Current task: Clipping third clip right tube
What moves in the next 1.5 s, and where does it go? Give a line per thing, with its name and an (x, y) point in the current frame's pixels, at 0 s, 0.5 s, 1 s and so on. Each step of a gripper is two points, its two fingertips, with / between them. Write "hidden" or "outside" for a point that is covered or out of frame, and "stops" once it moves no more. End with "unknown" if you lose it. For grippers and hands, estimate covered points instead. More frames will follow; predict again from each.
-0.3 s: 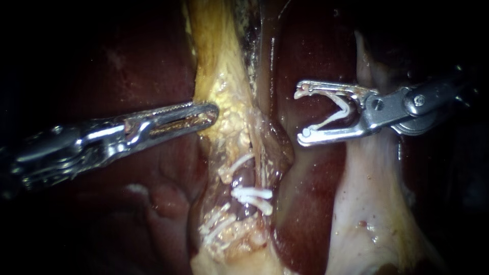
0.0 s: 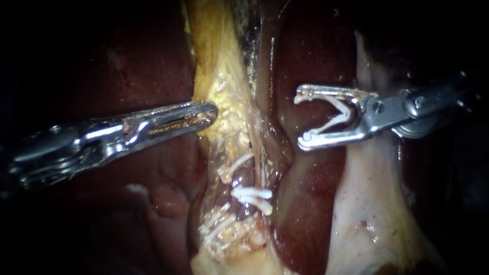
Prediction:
white surgical clip: (324, 115) (280, 169) (254, 178) (240, 177)
yellowish gallbladder: (222, 79) (202, 74) (197, 75) (197, 75)
left gripper: (215, 110)/(214, 116) (176, 99)/(174, 105) (169, 99)/(168, 106) (170, 99)/(169, 106)
right gripper: (296, 89)/(300, 145) (258, 149)/(259, 192) (235, 161)/(232, 195) (222, 170)/(218, 187)

